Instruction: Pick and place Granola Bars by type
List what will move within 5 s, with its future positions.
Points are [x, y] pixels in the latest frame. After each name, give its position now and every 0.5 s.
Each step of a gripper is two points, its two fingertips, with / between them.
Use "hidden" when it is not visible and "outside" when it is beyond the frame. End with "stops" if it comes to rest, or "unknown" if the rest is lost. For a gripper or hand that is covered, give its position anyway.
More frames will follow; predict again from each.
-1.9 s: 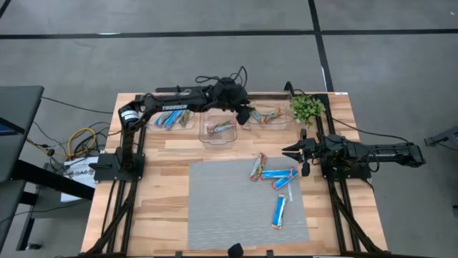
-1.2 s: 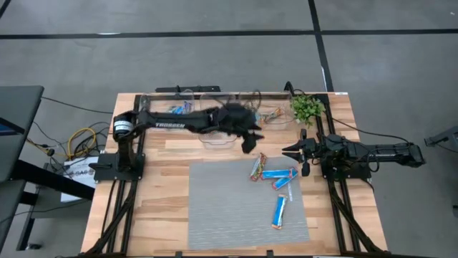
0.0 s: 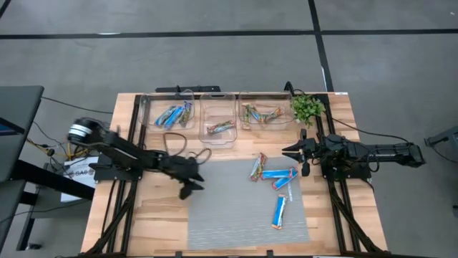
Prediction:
robot's left gripper: [205, 182]/[205, 189] [188, 175]/[187, 182] [188, 165]/[186, 174] [184, 151]/[184, 160] [179, 146]/[179, 155] stops
robot's right gripper: [282, 153]/[282, 151] [282, 153]/[282, 151] [282, 153]/[282, 151] [282, 153]/[282, 151] [282, 153]/[282, 151] [282, 153]/[282, 151] [282, 153]/[282, 151] [283, 150]/[283, 149] [280, 164]/[280, 159] [277, 175]/[274, 166] [274, 177]/[272, 169]

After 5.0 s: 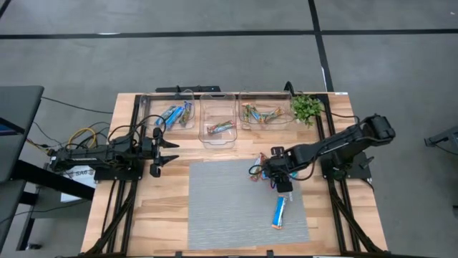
blue granola bar with pink ends: [278, 173] [278, 173] [264, 156] [250, 141] [237, 131] [224, 120] [219, 123] [218, 131] [218, 139] stops
robot's right gripper: [274, 177]/[272, 169] [273, 177]/[272, 171] [266, 168]/[266, 168] [245, 122]/[245, 121] [238, 121]/[238, 120] [218, 117]/[218, 117] [218, 124]/[218, 122] [219, 126]/[221, 118] [244, 146]/[241, 137] [272, 158]/[266, 149] [266, 168]/[260, 161]

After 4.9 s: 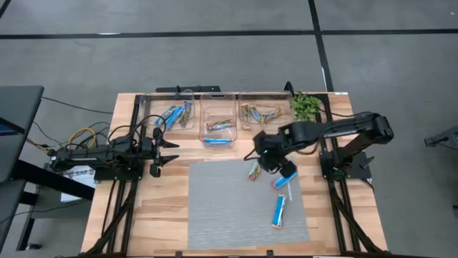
green and red granola bar: [258, 167] hidden hidden hidden [241, 146] [230, 128] [220, 123] hidden hidden [217, 134] [217, 134]
robot's right gripper: [268, 165]/[262, 158] [261, 173]/[255, 167] [257, 170]/[252, 165] [253, 166]/[253, 165] [233, 149]/[233, 147] [231, 130]/[231, 129] [218, 123]/[218, 122] [214, 127]/[214, 126] [217, 130]/[217, 123] [222, 134]/[222, 125] [237, 146]/[235, 137]

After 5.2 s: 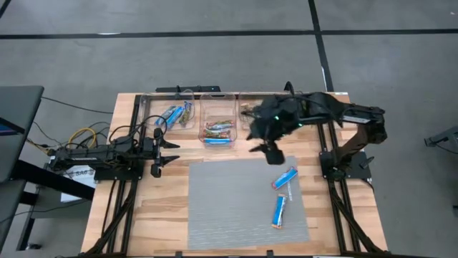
blue granola bar with orange ends: [279, 211] [279, 211] [279, 212] [279, 212] [275, 207] [260, 183] [245, 159] [236, 128] [251, 93] [262, 95] [270, 105]
robot's right gripper: [251, 152]/[248, 143] [288, 193]/[281, 186] [296, 210]/[289, 204] [286, 211]/[278, 204] [284, 214]/[276, 208] [279, 210]/[277, 209] [250, 190]/[249, 188] [234, 130]/[234, 128] [252, 92]/[254, 91] [263, 102]/[264, 101] [273, 111]/[275, 108]

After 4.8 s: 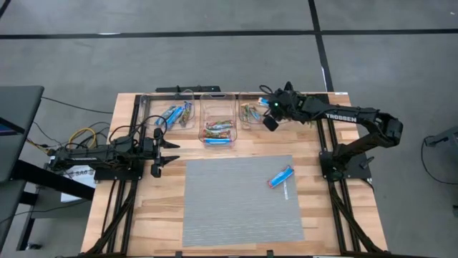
blue granola bar with orange ends: [270, 105] hidden hidden hidden [275, 113] stops
blue granola bar with pink ends: [281, 176] [281, 176] [281, 176] [281, 176] [281, 176] [281, 176] [281, 176] hidden hidden [264, 172] [245, 149]
robot's right gripper: [272, 110]/[273, 109] [272, 113]/[277, 107] [250, 108]/[254, 101] [245, 137]/[245, 129] [272, 187]/[266, 180] [286, 180]/[281, 172] [286, 183]/[281, 176] [281, 180]/[277, 173] [279, 177]/[278, 176] [260, 180]/[259, 178] [241, 153]/[241, 151]

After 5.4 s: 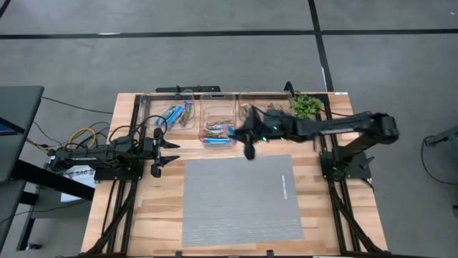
blue granola bar with pink ends: [234, 133] [223, 123] [217, 118] [218, 126] stops
robot's right gripper: [229, 136]/[229, 135] [213, 119]/[214, 118] [214, 119]/[215, 118] [217, 121]/[219, 115] [218, 121]/[221, 113] [249, 144]/[251, 136] [270, 156]/[270, 149] [275, 157]/[275, 150] [276, 149]/[278, 142] stops

